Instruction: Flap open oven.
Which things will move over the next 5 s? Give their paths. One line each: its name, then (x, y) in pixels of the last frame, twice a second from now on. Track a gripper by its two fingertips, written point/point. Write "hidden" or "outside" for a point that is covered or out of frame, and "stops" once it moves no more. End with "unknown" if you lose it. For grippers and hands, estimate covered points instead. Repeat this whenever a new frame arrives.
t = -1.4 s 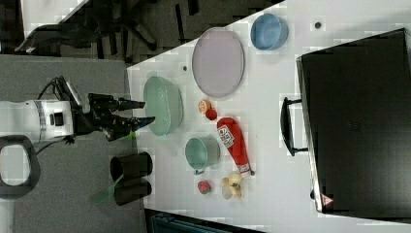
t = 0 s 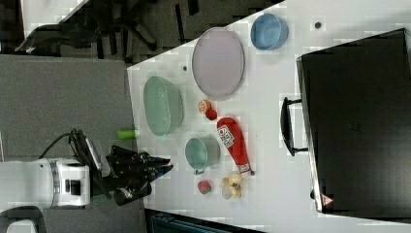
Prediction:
oven door with black handle: (304, 127) (304, 127) (304, 127) (304, 127) (304, 127) (303, 127) (295, 126) (291, 125) stops
black robot gripper: (170, 160)/(173, 166) (219, 150)/(220, 155) (267, 140)/(266, 144) (286, 136)/(283, 139) (296, 133)/(292, 137) (302, 131)/(297, 134) (288, 129)/(284, 131) (280, 128)/(277, 129) (279, 129)/(277, 130) (272, 127)/(270, 129) (241, 114)/(238, 116)

